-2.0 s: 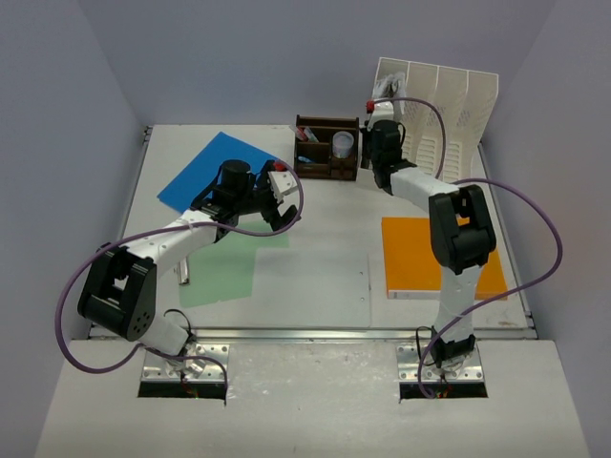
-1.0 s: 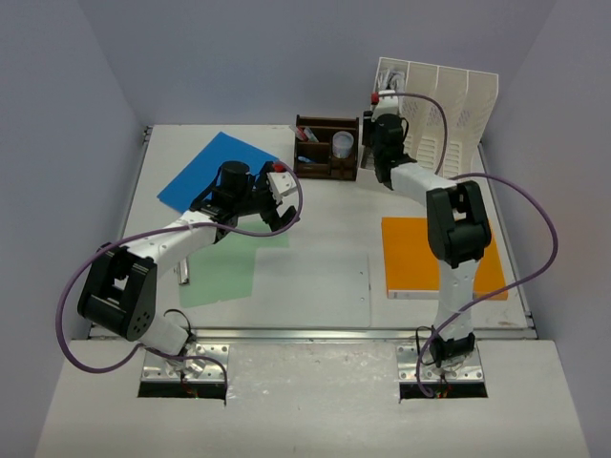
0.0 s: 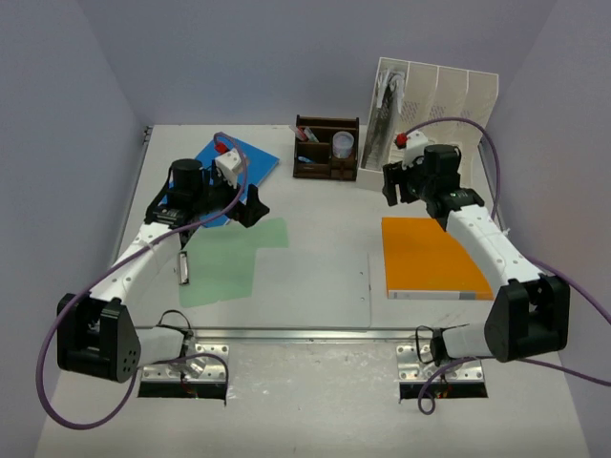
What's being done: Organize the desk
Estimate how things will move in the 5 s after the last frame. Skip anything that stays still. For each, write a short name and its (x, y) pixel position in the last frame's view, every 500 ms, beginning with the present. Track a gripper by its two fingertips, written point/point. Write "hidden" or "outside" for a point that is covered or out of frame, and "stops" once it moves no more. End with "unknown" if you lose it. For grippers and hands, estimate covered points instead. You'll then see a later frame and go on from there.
orange binder: (441, 258) (441, 258) (441, 258) (440, 257) (435, 254) (431, 247) (424, 230) (409, 226) (398, 228) (391, 231) (384, 224)
white punched paper: (311, 289) (311, 289) (311, 289) (311, 289) (309, 290) (308, 291) (308, 291) (308, 291) (302, 294) (296, 298) (296, 298)
robot's left gripper: (246, 190)/(268, 210) (310, 242)/(322, 263) (349, 249)/(362, 269) (348, 244)/(364, 262) (334, 245)/(351, 261) (328, 222)/(345, 241) (335, 198)/(343, 228) (345, 181)/(350, 212) (352, 189)/(354, 217) (359, 187)/(358, 216) (360, 209)/(359, 214)
robot's right gripper: (384, 190)/(406, 182) (447, 246)/(470, 246) (474, 266)/(504, 265) (474, 263)/(499, 259) (466, 262)/(466, 262) (485, 213)/(485, 213) (454, 200)/(454, 200) (439, 196)/(439, 196) (420, 198)/(420, 198) (409, 201)/(409, 201) (398, 192)/(398, 192)

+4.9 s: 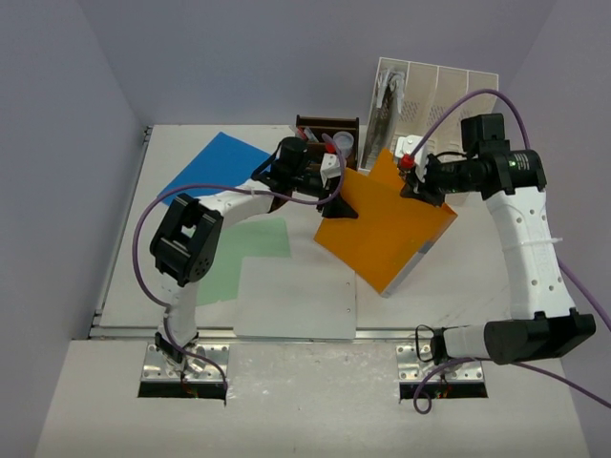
orange binder: (386, 225) (372, 218) (356, 216) (354, 216) (354, 216) (351, 219) (361, 206) (391, 141) (467, 55) (512, 60) (518, 65)
robot's left gripper: (362, 203)/(359, 215) (348, 218)/(348, 218) (332, 219)/(332, 219) (327, 218)/(327, 218) (329, 216)/(329, 216) (330, 210)/(331, 215) (311, 167)/(322, 198) (253, 134)/(280, 155) (248, 145)/(275, 162) (247, 153)/(274, 169) (247, 158)/(274, 173)
robot's right gripper: (400, 194)/(400, 194) (393, 203)/(406, 171) (410, 199)/(438, 174) (411, 228)/(426, 213) (380, 231)/(388, 218) (379, 225)/(380, 223) (386, 219)/(387, 217) (409, 176)/(411, 174) (488, 65)/(491, 64) (532, 58)/(536, 58) (517, 76)/(521, 76)

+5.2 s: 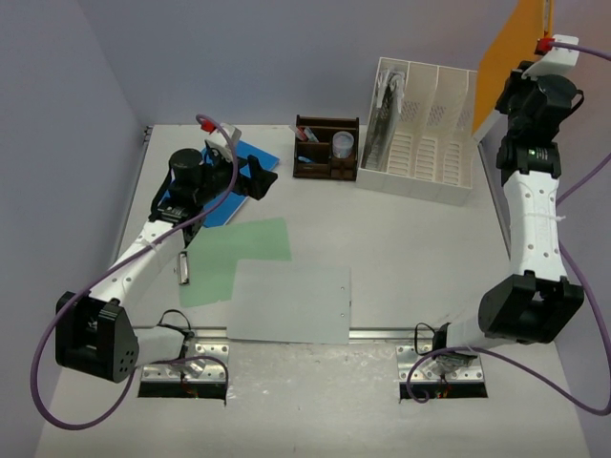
orange binder: (514, 67) (510, 81) (494, 97) (483, 109) (477, 113) (474, 114) (470, 122) (466, 127) stops
robot's left gripper: (248, 160)/(275, 175) (247, 163)/(273, 177) (246, 164)/(273, 178) (245, 166)/(272, 180) (247, 172)/(272, 185) (245, 174)/(270, 187) (234, 177)/(262, 186) (206, 167)/(233, 171) (180, 172)/(206, 172) (173, 179)/(199, 178) (170, 175)/(195, 173)
robot's right gripper: (513, 78)/(516, 78) (504, 100)/(507, 101) (489, 123)/(492, 123) (478, 122)/(480, 123) (478, 116)/(481, 117) (471, 121)/(474, 122) (463, 137)/(466, 138) (438, 123)/(473, 123) (344, 127)/(370, 120) (253, 170)/(278, 172) (244, 193)/(266, 198)

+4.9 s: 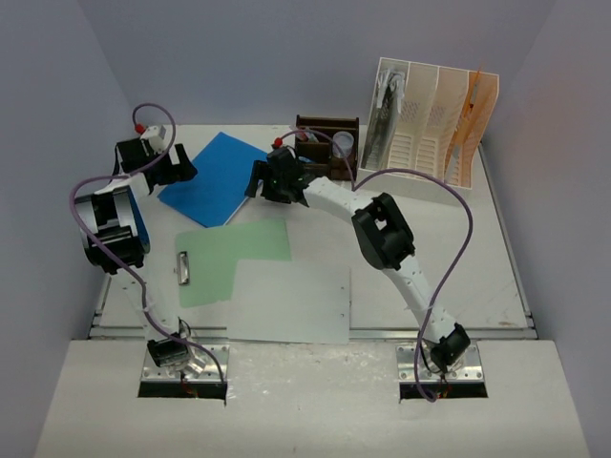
blue binder: (219, 179) (215, 179) (213, 179) (210, 179) (207, 180) (210, 181) (214, 180) (198, 165) (189, 164) (188, 191) (206, 168)
green clipboard: (234, 262) (234, 262) (234, 262) (234, 262) (234, 263) (234, 265) (235, 269) (234, 284) stops
robot's left gripper: (169, 173)/(194, 172) (181, 175)/(196, 172) (177, 177)/(193, 172) (164, 165)/(181, 161) (172, 169)/(183, 167) (178, 172)/(188, 171) (185, 177)/(200, 175) (158, 157)/(179, 150) (142, 142)/(168, 137) (139, 154)/(161, 145) (132, 142)/(156, 136)
robot's right gripper: (247, 193)/(269, 198) (230, 189)/(250, 194) (227, 186)/(244, 192) (227, 186)/(244, 193) (223, 185)/(239, 191) (220, 189)/(234, 196) (224, 196)/(226, 197) (204, 182)/(207, 181) (205, 174)/(208, 171) (224, 191)/(225, 188) (235, 181)/(236, 179)

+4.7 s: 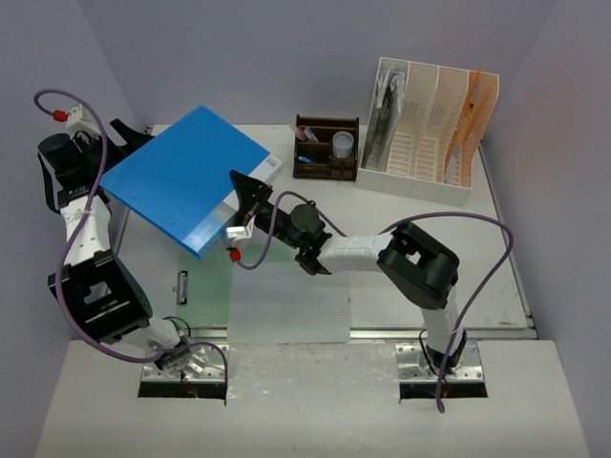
orange binder: (464, 129) (464, 129) (464, 129) (464, 129) (464, 129) (464, 129) (467, 125) (470, 122) stops
blue binder: (191, 181) (219, 156) (406, 48) (469, 38) (458, 52) (464, 69) (460, 81) (456, 91) (457, 94) stops
robot's left gripper: (136, 147)/(159, 140) (132, 141)/(156, 135) (132, 139)/(155, 132) (155, 134)/(183, 131) (159, 146)/(186, 144) (157, 143)/(186, 142) (160, 148)/(188, 146) (162, 153)/(189, 151) (165, 158)/(191, 155) stops
robot's right gripper: (228, 178)/(229, 175) (254, 160)/(255, 157) (431, 45)/(437, 44) (456, 76)/(461, 77) (438, 95)/(442, 96) (446, 104)/(450, 105) (443, 105)/(446, 106) (436, 113)/(439, 114) (438, 128)/(441, 129) (446, 123)/(450, 124) (444, 120)/(447, 120)

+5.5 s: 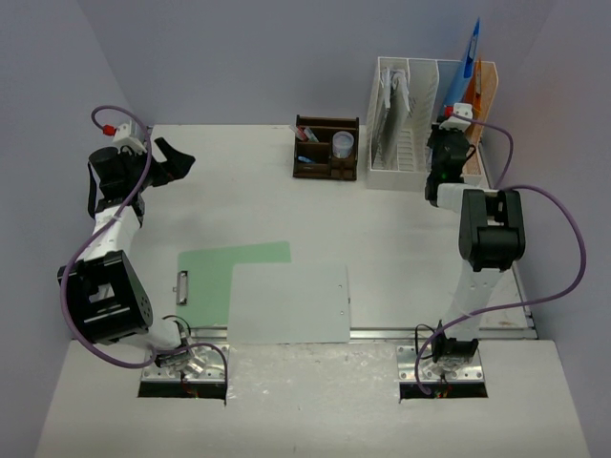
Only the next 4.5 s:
blue binder: (456, 95) (455, 105) (456, 105) (456, 107) (454, 112) (446, 116) stops
robot's left gripper: (168, 163)/(193, 159) (168, 165)/(193, 160) (169, 166)/(194, 162) (169, 167)/(194, 162) (169, 168)/(194, 163) (170, 168)/(195, 163) (169, 162)/(197, 164) (242, 209)/(254, 228) (243, 227)/(252, 251) (237, 253)/(242, 276)
robot's right gripper: (441, 119)/(445, 119) (443, 133)/(446, 134) (442, 132)/(445, 132) (443, 140)/(446, 140) (443, 143)/(448, 143) (437, 146)/(457, 151) (440, 107)/(453, 105) (376, 191)/(387, 186) (353, 288)/(357, 288) (339, 279)/(347, 283)

